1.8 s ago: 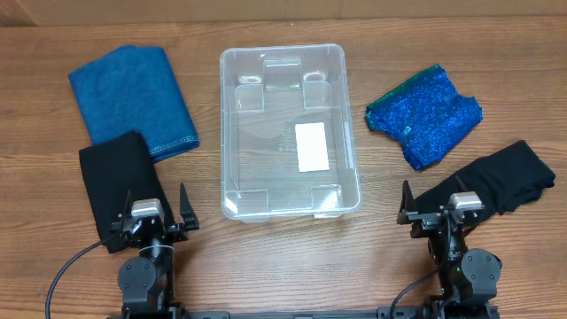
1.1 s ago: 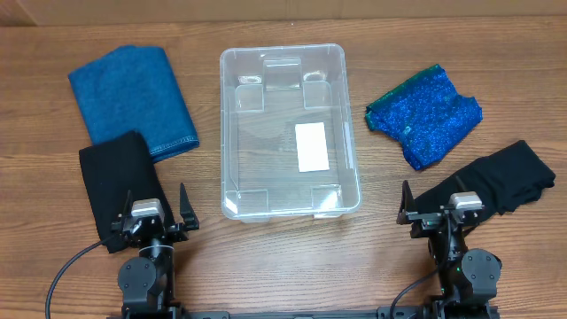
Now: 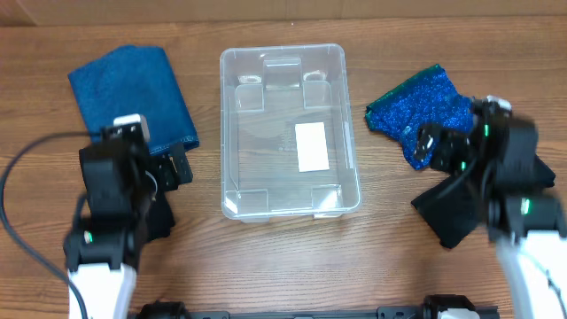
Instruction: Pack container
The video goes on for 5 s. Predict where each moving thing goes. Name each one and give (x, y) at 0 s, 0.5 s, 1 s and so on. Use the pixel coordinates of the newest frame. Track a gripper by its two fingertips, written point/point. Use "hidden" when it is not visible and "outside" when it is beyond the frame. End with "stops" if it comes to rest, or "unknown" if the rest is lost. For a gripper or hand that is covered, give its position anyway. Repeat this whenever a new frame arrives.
blue sequined cloth: (424, 116) (423, 116) (421, 116) (420, 116) (381, 86) (314, 75) (280, 113) (273, 120) (278, 122) stops
robot's left gripper: (132, 156)/(181, 146) (129, 135)/(179, 124) (129, 135)/(179, 124) (129, 136)/(179, 124) (129, 136)/(179, 124) (129, 136)/(179, 124) (129, 136)/(179, 124) (129, 136)/(179, 125) (128, 132)/(178, 121) stops
robot's right gripper: (419, 129)/(465, 143) (461, 107)/(494, 135) (437, 124)/(463, 151) (442, 126)/(443, 128) (434, 59)/(435, 60) (309, 68)/(310, 68) (283, 105)/(284, 105) (273, 107)/(306, 96) (408, 28)/(461, 37) (535, 115)/outside (466, 187)/(491, 224)

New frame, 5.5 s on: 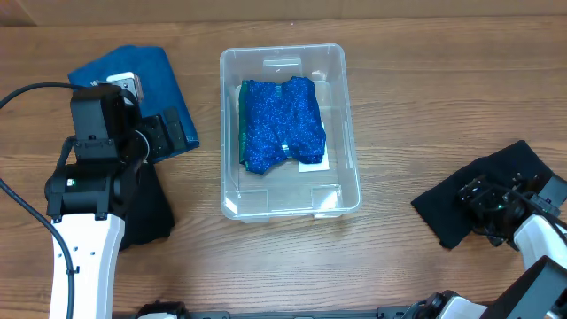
small black cloth: (460, 203) (437, 193) (379, 132) (334, 90) (324, 96) (315, 101) (312, 104) (318, 105) stops
large folded black cloth: (126, 191) (126, 191) (126, 191) (126, 191) (126, 191) (126, 191) (126, 191) (126, 191) (126, 191) (126, 191) (135, 160)
robot's left gripper: (127, 128)/(177, 117) (127, 128)/(177, 117) (127, 128)/(177, 117) (127, 129)/(177, 117) (127, 130)/(177, 119) (128, 132)/(177, 120) (128, 132)/(177, 120) (128, 132)/(177, 120) (127, 137)/(176, 123) (57, 231)/(82, 186) (102, 222)/(129, 194)
robot's right gripper: (460, 187)/(483, 220) (447, 193)/(448, 194) (409, 81)/(410, 81) (330, 90)/(331, 90) (309, 87)/(348, 77) (320, 70)/(320, 70) (321, 92)/(321, 92) (320, 74)/(343, 65) (464, 54)/(508, 79) (503, 71)/(543, 102) (502, 70)/(542, 102)

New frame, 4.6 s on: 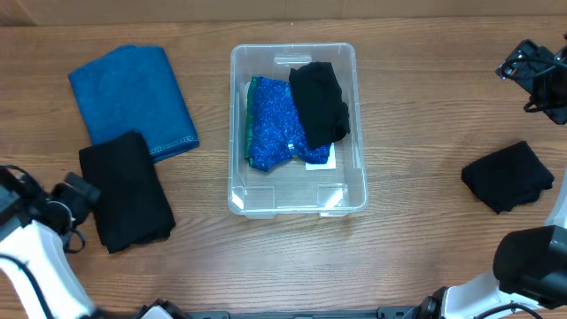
large folded black cloth: (126, 191) (138, 153) (150, 115) (213, 88) (294, 167) (290, 171) stops
robot's left gripper: (68, 229)/(93, 188) (104, 221)/(130, 195) (114, 194)/(116, 192) (192, 84)/(195, 85) (283, 159)/(285, 161) (274, 156)/(277, 160) (275, 157)/(287, 173) (285, 130)/(297, 140) (303, 158)/(303, 158) (252, 86)/(288, 97) (179, 63)/(221, 63)
robot's right gripper: (503, 70)/(543, 102) (502, 70)/(541, 102) (501, 69)/(541, 100) (501, 70)/(540, 101) (501, 70)/(540, 102) (501, 70)/(540, 101) (501, 70)/(540, 101) (501, 70)/(540, 101) (501, 69)/(541, 100) (564, 104)/outside (552, 176)/(564, 218)

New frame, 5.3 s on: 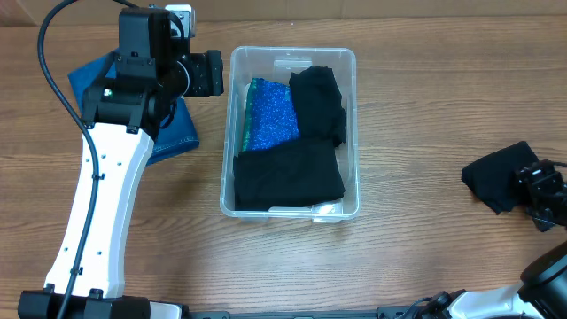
small black cloth: (509, 176) (478, 139) (448, 101) (409, 69) (371, 114) (333, 158) (317, 176) stops
robot's left gripper: (179, 65)/(221, 64) (179, 65)/(221, 64) (179, 67)/(221, 66) (175, 68)/(220, 68) (173, 68)/(219, 68) (173, 68)/(219, 68) (173, 68)/(218, 67) (173, 68)/(218, 68) (173, 69)/(218, 68) (164, 75)/(215, 73) (42, 125)/(78, 92)
robot's right gripper: (516, 169)/(531, 204) (508, 166)/(522, 195) (496, 163)/(496, 164) (405, 71)/(406, 71) (312, 149)/(313, 148) (321, 187)/(322, 181) (318, 131)/(344, 101) (314, 173)/(314, 173) (315, 166)/(316, 166) (323, 134)/(336, 124) (423, 79)/(473, 82)

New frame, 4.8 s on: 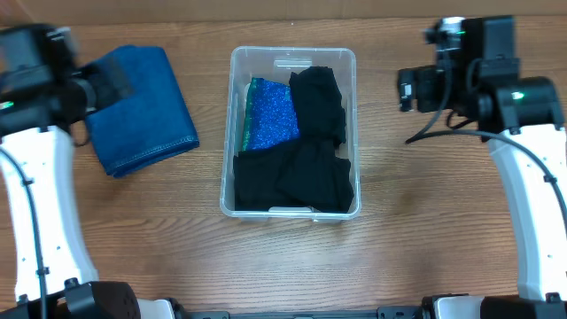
folded blue jeans: (134, 109) (134, 109) (134, 109) (146, 89) (161, 63) (262, 71) (293, 89) (309, 105) (294, 132) (289, 136) (288, 136)
robot's left gripper: (78, 102)/(122, 77) (59, 143)/(86, 111) (93, 126)/(111, 102) (119, 112)/(119, 111) (123, 52)/(124, 50) (265, 57)/(267, 57) (291, 76)/(294, 75) (313, 77)/(315, 77) (254, 116)/(283, 108) (240, 73)/(240, 73) (279, 130)/(279, 130)
robot's right gripper: (400, 86)/(451, 79) (452, 76)/(501, 87) (457, 73)/(505, 86) stops

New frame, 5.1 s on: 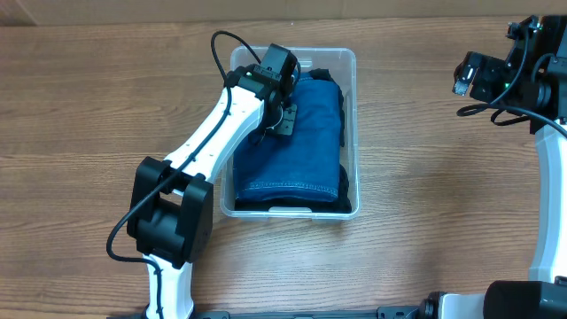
robot's left gripper: (279, 129)/(279, 129) (161, 52)/(217, 42) (104, 92)/(154, 71) (107, 158)/(160, 140) (124, 220)/(171, 200) (127, 222)/(174, 201) (128, 222)/(174, 202) (128, 222)/(174, 202) (128, 222)/(174, 202) (127, 223)/(174, 203) (116, 229)/(164, 210)
robot's right gripper: (456, 74)/(505, 87) (420, 60)/(469, 57) (407, 69)/(453, 67) (437, 129)/(490, 131) (434, 183)/(487, 186) (436, 182)/(490, 184) (419, 176)/(474, 168) (409, 179)/(457, 175) stops

